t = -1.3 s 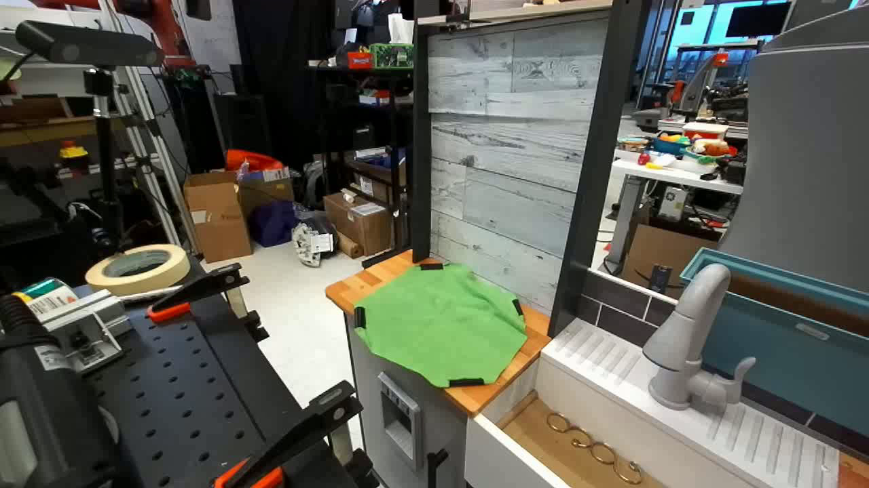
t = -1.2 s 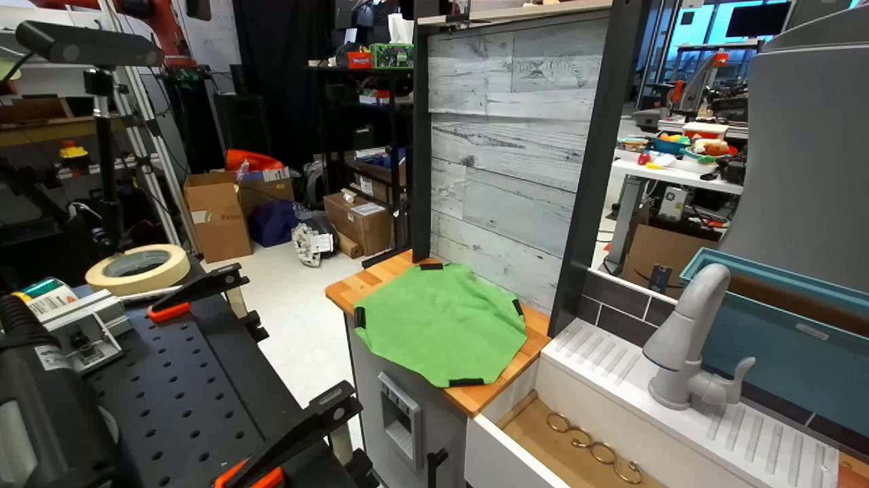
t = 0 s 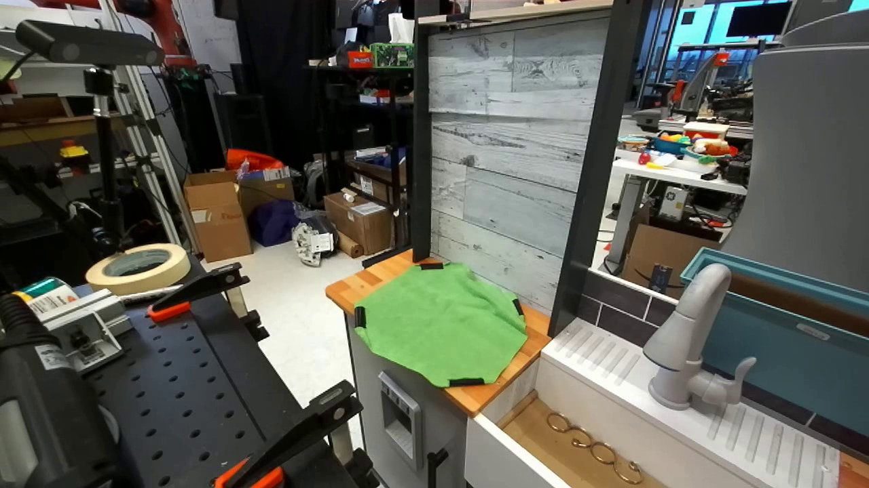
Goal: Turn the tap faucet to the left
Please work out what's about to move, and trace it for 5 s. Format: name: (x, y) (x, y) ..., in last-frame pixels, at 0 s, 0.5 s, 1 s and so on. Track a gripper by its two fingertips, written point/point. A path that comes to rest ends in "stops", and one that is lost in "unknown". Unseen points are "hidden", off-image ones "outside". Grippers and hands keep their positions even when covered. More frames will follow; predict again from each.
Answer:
gripper: outside/(237, 14) (374, 5)/(349, 24) (545, 51)/(488, 70) (686, 165)/(595, 159) (698, 271)/(608, 232) (699, 283)/(611, 242) (805, 277)/(692, 249) (774, 294)/(673, 263) (736, 296)/(647, 260) (741, 326)/(656, 285) (694, 326)/(664, 310)

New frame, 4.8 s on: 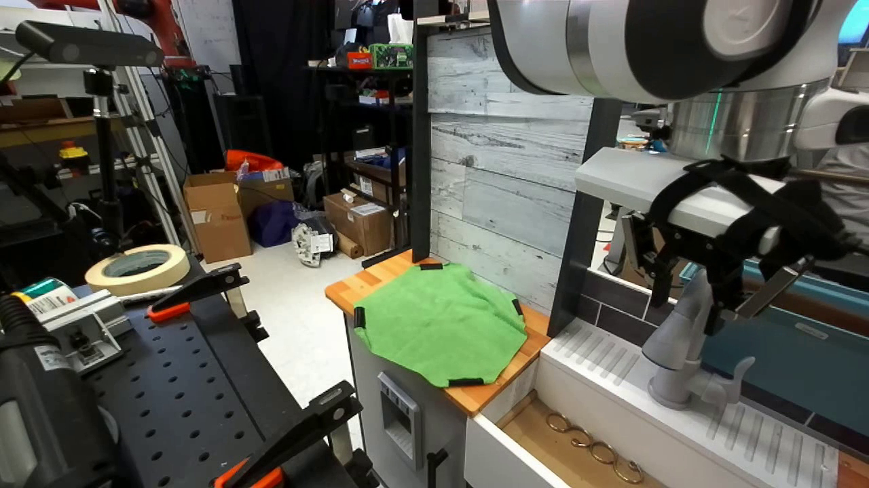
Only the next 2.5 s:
grey toy faucet: (684, 332) (680, 330) (672, 324) (665, 315) stops
gripper: (711, 331)/(658, 304) (684, 323)/(661, 311) (669, 317)/(649, 304) (639, 292)/(626, 279) (636, 281)/(626, 267) (636, 275)/(613, 245)

